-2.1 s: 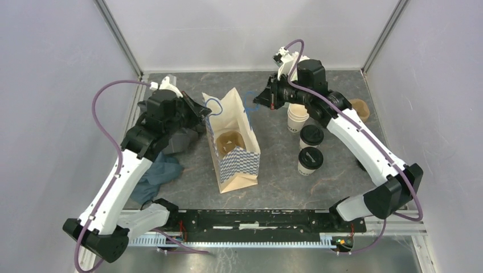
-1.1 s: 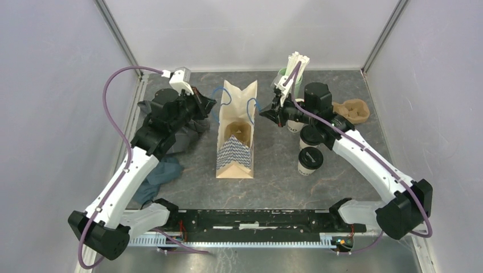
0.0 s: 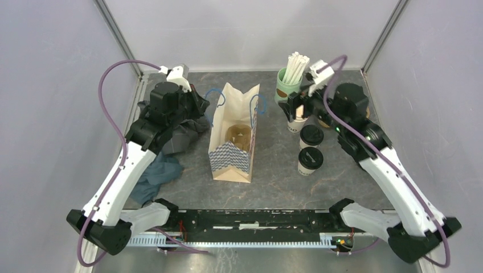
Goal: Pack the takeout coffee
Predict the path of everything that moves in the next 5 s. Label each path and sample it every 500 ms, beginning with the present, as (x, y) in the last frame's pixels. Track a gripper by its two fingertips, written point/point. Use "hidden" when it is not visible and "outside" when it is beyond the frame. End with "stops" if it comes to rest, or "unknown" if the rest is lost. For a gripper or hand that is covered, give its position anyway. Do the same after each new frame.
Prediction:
paper bag with blue handles: (233, 134) (232, 136) (232, 137) (232, 137) (232, 137) (232, 137) (231, 137) (231, 137) (237, 136) (237, 143) (234, 147)
black-lidded white coffee cup: (309, 161) (309, 161) (309, 161) (309, 161) (309, 161) (309, 161) (309, 161) (308, 159) (301, 150) (296, 140) (303, 129)
robot's left gripper: (208, 102)/(208, 102) (205, 105)/(205, 105) (207, 108)/(207, 108) (209, 109)/(209, 109) (210, 108)/(210, 108) (211, 108)/(211, 108) (207, 109)/(214, 106) (207, 123)/(227, 118) (218, 123)/(220, 124) (223, 119)/(223, 119) (189, 98)/(215, 96)
robot's right gripper: (280, 100)/(300, 87) (307, 129)/(332, 126) (302, 155)/(324, 151) (301, 159)/(323, 155) (302, 157)/(321, 154) (301, 157)/(322, 153) (301, 156)/(320, 153) (301, 156)/(319, 150) (297, 147)/(313, 139) (294, 139)/(309, 130) (300, 128)/(318, 119)

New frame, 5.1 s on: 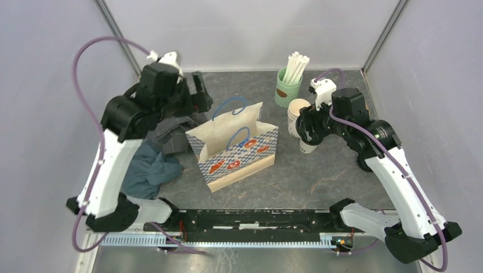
paper bag with blue handles: (234, 146) (234, 146) (237, 145) (242, 140) (245, 133) (243, 132) (242, 132) (242, 130) stops
brown pulp cup carrier: hidden hidden hidden hidden (244, 140) (244, 139) (244, 139) (238, 133) (237, 122) (236, 123) (236, 126)
black-lidded white coffee cup: (305, 127) (305, 127) (307, 124) (303, 115) (289, 104) (252, 109) (244, 126) hidden hidden hidden hidden
robot's left gripper: (186, 107)/(211, 101) (186, 148)/(209, 138) (200, 146)/(209, 142) (210, 131)/(210, 131) (210, 120)/(210, 120) (210, 117)/(210, 117) (210, 117)/(210, 117) (209, 115)/(209, 115) (209, 112)/(209, 112) (210, 117)/(210, 117) (208, 122)/(208, 122)
robot's right gripper: (301, 127)/(319, 118) (302, 126)/(320, 117) (303, 126)/(321, 117) (308, 113)/(327, 101) (296, 109)/(311, 94) (267, 111)/(277, 94) (251, 131)/(261, 112) (245, 147)/(253, 126) (248, 150)/(256, 130) (252, 147)/(259, 129) (251, 145)/(255, 127)

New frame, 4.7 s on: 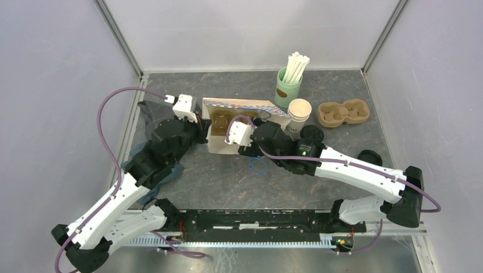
paper bag with blue handles: (244, 127) (242, 129) (241, 131) (239, 132) (238, 132) (236, 131) (238, 134) (241, 138) (238, 136) (232, 135) (229, 131)
brown pulp cup carrier: (236, 124) (235, 127) (234, 129) (233, 131) (233, 132) (232, 131) (236, 137) (239, 145) (236, 149) (232, 150) (228, 146)
robot's left gripper: (210, 120)/(210, 120) (207, 124)/(207, 124) (206, 129)/(206, 129) (206, 130)/(206, 130) (206, 133)/(206, 133) (206, 135)/(206, 135) (214, 143)/(214, 143) (216, 145)/(216, 145) (210, 142)/(210, 142) (199, 138)/(199, 138) (194, 135)/(194, 135)
robot's right gripper: (253, 141)/(261, 123) (251, 144)/(254, 125) (250, 141)/(252, 123) (249, 138)/(251, 120) (247, 139)/(248, 121) (244, 136)/(246, 119) (245, 139)/(248, 122) (249, 146)/(251, 128) (248, 151)/(250, 133) (242, 151)/(244, 134) (236, 146)/(239, 130)

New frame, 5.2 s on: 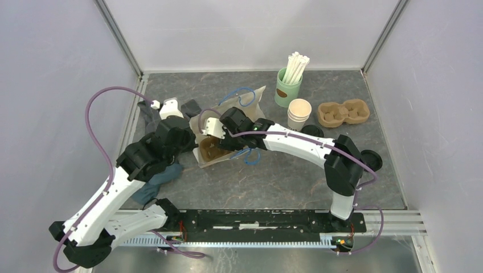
paper bag with blue handles: (228, 128) (229, 133) (234, 139) (240, 143) stops
brown pulp cup carrier: (226, 144) (228, 147) (233, 151) (239, 154) stops
robot's left gripper: (194, 135)/(194, 135) (193, 135)/(193, 135) (198, 138)/(198, 138) (203, 140)/(203, 140) stops
robot's right gripper: (234, 144)/(238, 128) (238, 151)/(244, 130) (243, 159)/(250, 137) (246, 154)/(255, 133) (263, 114)/(284, 92) (319, 101)/(344, 96) (306, 128)/(326, 124) (302, 135)/(321, 128) stops

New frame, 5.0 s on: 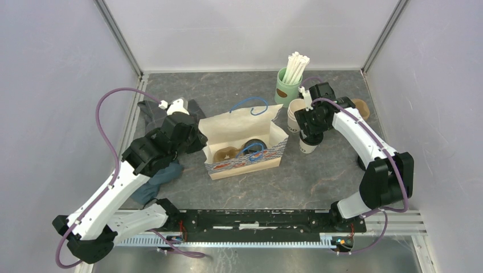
brown pulp cup carrier: (240, 154) (242, 149) (244, 144) (244, 146) (244, 146) hidden (244, 143) stops
black-lidded white coffee cup: (310, 139) (313, 129) (310, 115) (288, 88) (236, 117) (228, 147) hidden hidden hidden hidden hidden
robot's right gripper: (304, 136)/(321, 131) (309, 128)/(327, 122) (311, 118)/(330, 110) (300, 94)/(314, 82) (249, 122)/(258, 106) (232, 156)/(241, 135) (233, 159)/(239, 138) (230, 160)/(236, 141) (234, 157)/(240, 140) (233, 154)/(240, 136) (231, 152)/(238, 135)

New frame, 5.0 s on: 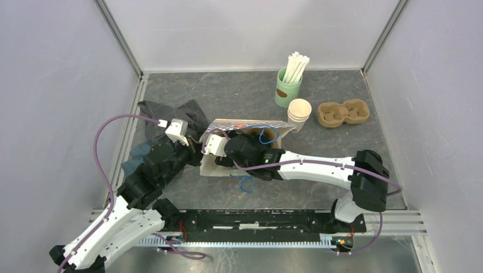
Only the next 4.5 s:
paper bag with blue handles: (243, 149) (242, 148) (242, 147) (241, 145) (240, 144) (238, 141) (235, 132) (232, 120) (225, 115) (223, 119)
brown pulp cup carrier: (246, 141) (246, 140) (246, 139) (245, 139) (242, 140) (240, 141) hidden (228, 137) (224, 135) hidden
robot's left gripper: (208, 143)/(208, 143) (208, 143)/(208, 143) (208, 143)/(208, 143) (207, 143)/(207, 143) (208, 142)/(208, 142) (204, 139)/(204, 139) (199, 131)/(199, 131) (190, 121)/(194, 120) (187, 118)/(196, 116) (174, 126)/(187, 122)
robot's right gripper: (231, 152)/(238, 135) (232, 151)/(239, 134) (231, 151)/(237, 135) (231, 150)/(238, 134) (231, 152)/(239, 135) (230, 152)/(237, 135) (229, 150)/(235, 133) (224, 144)/(231, 128) (213, 136)/(220, 121) (214, 141)/(223, 123)

